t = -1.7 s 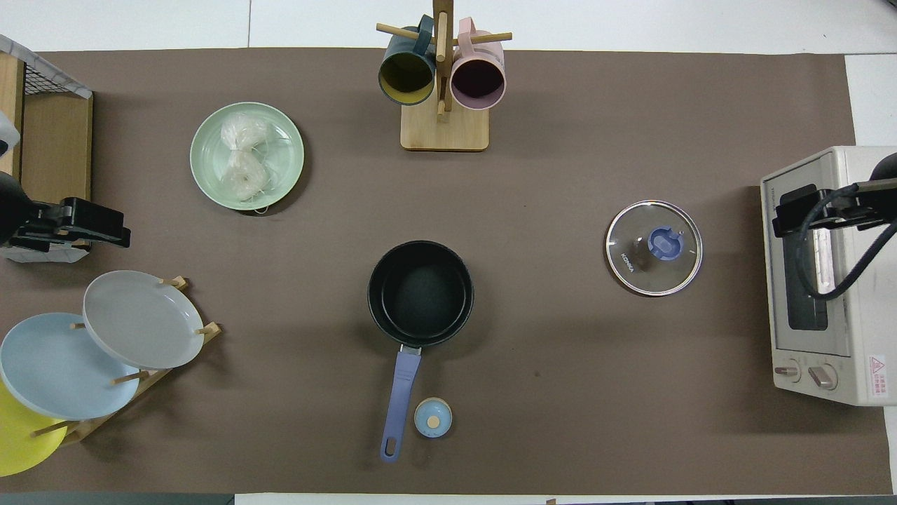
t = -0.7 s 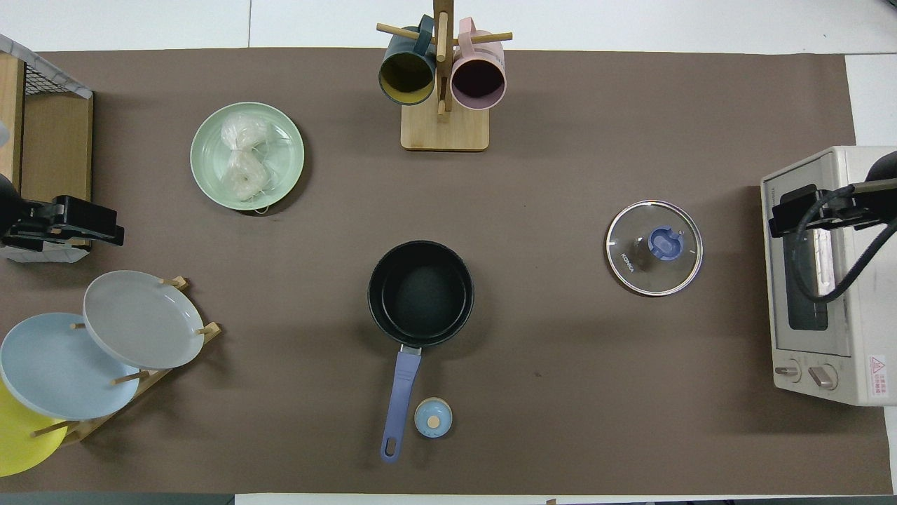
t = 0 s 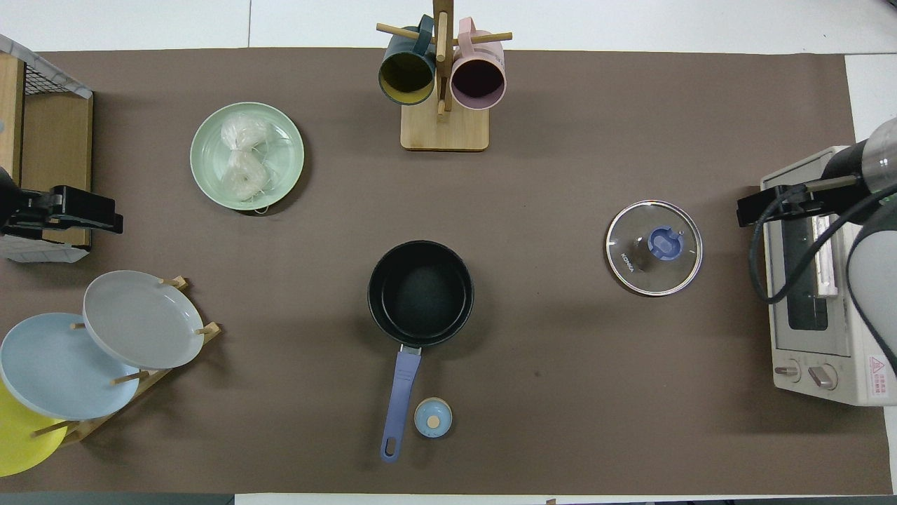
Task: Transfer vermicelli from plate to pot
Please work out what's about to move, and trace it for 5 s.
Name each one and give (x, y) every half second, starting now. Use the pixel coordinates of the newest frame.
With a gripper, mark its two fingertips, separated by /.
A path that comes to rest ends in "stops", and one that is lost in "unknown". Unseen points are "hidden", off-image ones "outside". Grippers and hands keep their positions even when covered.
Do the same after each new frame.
white vermicelli bundle: (245, 154) (245, 154) (245, 154) (245, 154) (245, 154) (244, 152) (241, 146) (238, 140) (272, 164) (342, 217) (413, 270)
glass lid with blue knob: (653, 248) (653, 248) (653, 248) (653, 248) (653, 248) (653, 247) (652, 243) (651, 239) (649, 234) (648, 229) (646, 223)
robot's left gripper: (113, 222)/(36, 229) (133, 219)/(60, 226) (213, 181)/(155, 185) (257, 160)/(208, 164) (264, 157)/(216, 160) (265, 161)/(224, 163) (255, 162)/(240, 162) (248, 147)/(238, 148) (288, 159)/(276, 162) (428, 266)/(416, 268) (419, 274)/(408, 276)
robot's right gripper: (820, 208)/(746, 218) (734, 204)/(675, 213) (690, 224)/(639, 233) (686, 231)/(636, 241) (684, 236)/(638, 246) (682, 236)/(640, 247) (677, 238)/(644, 246) (675, 233)/(641, 242) (677, 219)/(641, 229) (688, 205)/(648, 218) (680, 204)/(640, 218)

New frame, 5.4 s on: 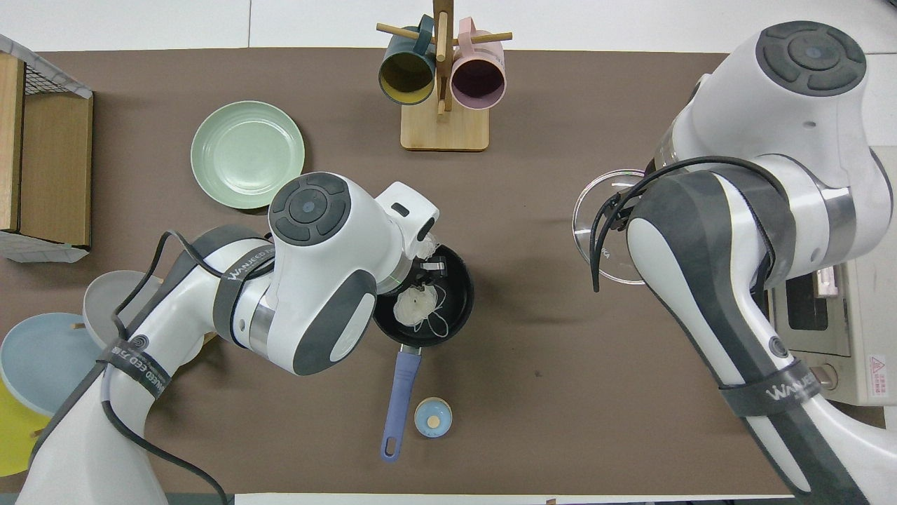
white vermicelli bundle: (418, 282) (411, 304) (415, 303) (419, 294) (419, 297) hidden hidden hidden hidden hidden (419, 297)
glass lid with blue knob: (629, 227) (626, 229) (623, 230) (612, 230) (603, 226) hidden hidden hidden hidden hidden (422, 293)
robot's left gripper: (420, 281)/(408, 283) (405, 312)/(393, 313) (418, 304)/(407, 305) (421, 291)/(410, 292) (403, 265)/(354, 273) (247, 239)/(181, 247) (172, 244)/(104, 248) (166, 255)/(96, 258) (137, 228)/(59, 230) stops
robot's right gripper: (660, 208)/(620, 223) (657, 210)/(617, 224) (656, 212)/(617, 226) (643, 214)/(603, 228) (634, 209)/(593, 222) (474, 251)/(431, 261) (442, 272)/(403, 284) (440, 279)/(402, 291) (439, 283)/(402, 295) (443, 280)/(397, 294) (568, 220)/(499, 225)

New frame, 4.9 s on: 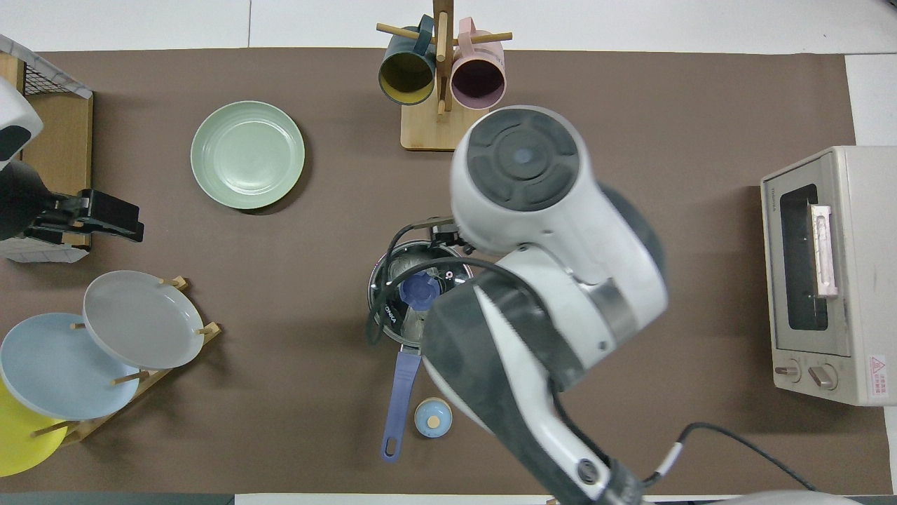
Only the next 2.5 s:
robot's right gripper: (522, 232)/(457, 239) (765, 207)/(687, 213) (844, 219)/(767, 224) (856, 231)/(779, 237) stops

